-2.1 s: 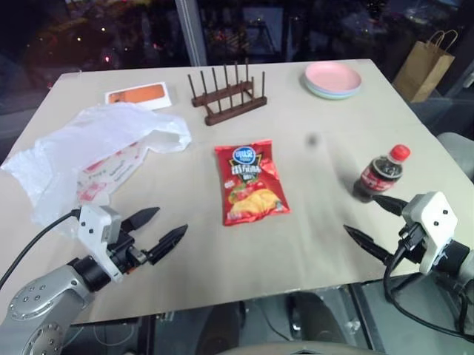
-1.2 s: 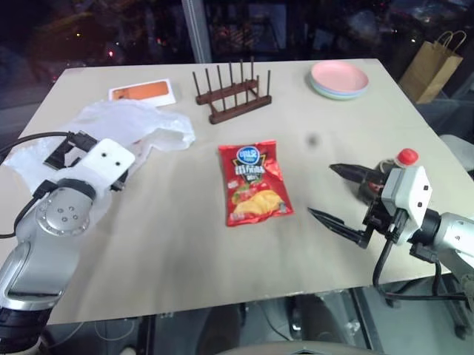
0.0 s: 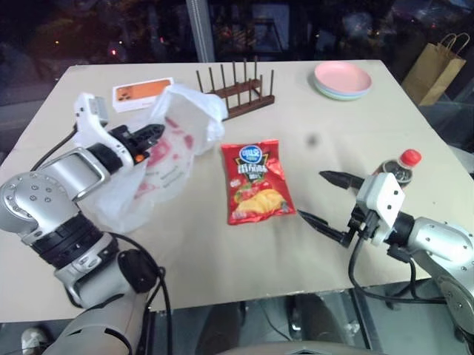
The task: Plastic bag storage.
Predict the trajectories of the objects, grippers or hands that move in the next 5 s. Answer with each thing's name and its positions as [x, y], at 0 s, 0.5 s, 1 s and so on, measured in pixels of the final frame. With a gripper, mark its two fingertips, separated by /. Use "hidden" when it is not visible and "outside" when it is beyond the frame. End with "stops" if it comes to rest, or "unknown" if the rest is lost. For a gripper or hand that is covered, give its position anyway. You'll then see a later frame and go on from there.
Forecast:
white plastic bag: [147, 157] [166, 159] [169, 155] [172, 152] [188, 151] [201, 162] [202, 168] [200, 167] [202, 167] [206, 166] [206, 165]
red chip bag: [253, 183] [253, 183] [253, 182] [265, 182] [259, 192] [254, 194] [245, 177] [226, 166] [215, 172] stops
left gripper: [162, 126]/[165, 129] [166, 125]/[169, 128] [172, 120]/[175, 123] [174, 115]/[177, 119] [201, 114]/[204, 118] [228, 145]/[231, 149] [240, 157]/[243, 161] [241, 142]/[244, 145] [235, 126]/[238, 129] [243, 123]/[246, 126] [246, 123]/[249, 126]
right gripper: [297, 210]/[318, 172] [278, 197]/[299, 178] [261, 201]/[278, 189] [271, 203]/[276, 201] [274, 209]/[278, 207] [272, 206]/[276, 203] [250, 189]/[254, 185] [221, 181]/[232, 166] [257, 163]/[280, 135] [338, 146]/[369, 135] [373, 157]/[405, 155]

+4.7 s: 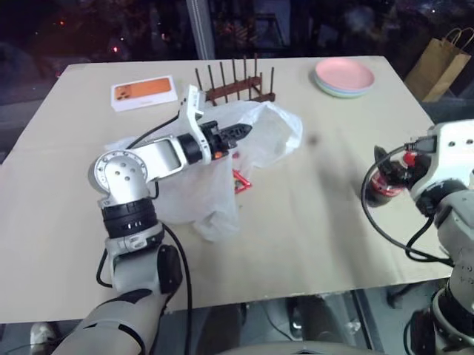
white plastic bag: [207, 166] [205, 165] [199, 164] [194, 162] [191, 162] [190, 162] [192, 162] [197, 161] [202, 161] [207, 161] [205, 157]
red chip bag: [212, 172] [212, 172] [212, 172] [209, 172] [201, 175] [194, 177] [190, 177] [191, 177] [197, 177] [203, 177] [205, 175]
cola bottle: [388, 179] [389, 178] [323, 151] [258, 148] [238, 161] [231, 167] [229, 169] [232, 169] [235, 167] [238, 164] [239, 164]
left gripper: [249, 125]/[252, 128] [244, 122]/[247, 125] [245, 116]/[248, 119] [242, 108]/[245, 110] [237, 106]/[240, 109] [229, 111]/[232, 114] [225, 112]/[228, 115] [222, 111]/[225, 114] [193, 160]/[198, 166] [163, 209]/[171, 218] [213, 213]/[219, 219]
right gripper: [375, 146]/[409, 146] [372, 165]/[402, 161] [304, 146]/[331, 141] [239, 146]/[264, 138] [225, 160]/[249, 146] [229, 163]/[252, 141] [247, 158]/[271, 137] [276, 141]/[289, 137] [294, 142]/[302, 139] [312, 143]/[315, 141] [305, 141]/[308, 138]

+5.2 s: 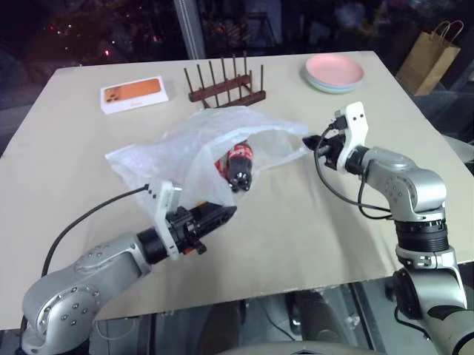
white plastic bag: [203, 155] [216, 153] [259, 147] [284, 142] [307, 137] [305, 136] [300, 125] [300, 114] [301, 112] stops
red chip bag: [206, 174] [216, 177] [243, 184] [263, 171] [283, 158] [280, 153] [281, 145] [284, 138] stops
cola bottle: [239, 163] [248, 167] [273, 178] [295, 162] [315, 146] [316, 144] [317, 140] [316, 137] stops
left gripper: [234, 206]/[238, 208] [175, 129]/[180, 131] [61, 21]/[71, 27] [181, 96]/[192, 113] [295, 167]/[308, 194] [328, 178]/[336, 203] [289, 116]/[294, 122] [244, 94]/[250, 99] [267, 159]/[278, 170] [301, 163]/[313, 176] [334, 150]/[338, 153]
right gripper: [302, 140]/[305, 137] [305, 106]/[308, 103] [318, 22]/[323, 16] [327, 43]/[332, 38] [335, 63]/[341, 58] [344, 71]/[349, 68] [354, 69]/[358, 66] [362, 56]/[367, 53] [359, 53]/[364, 49] [354, 56]/[358, 53] [353, 53]/[357, 50]

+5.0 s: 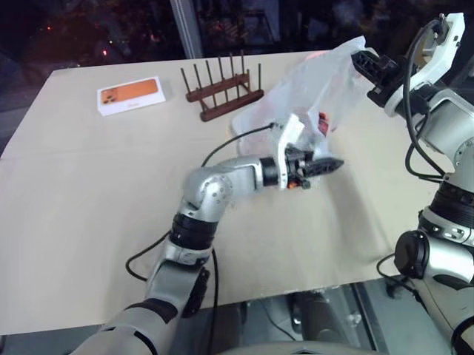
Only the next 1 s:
white plastic bag: [302, 112] [296, 81] [308, 78]
red chip bag: [287, 138] [280, 112] [295, 129]
cola bottle: [316, 137] [300, 118] [311, 135]
left gripper: [341, 160]/[344, 163] [245, 18]/[250, 23] [241, 0]/[247, 0]
right gripper: [351, 56]/[355, 53] [378, 13]/[384, 9] outside

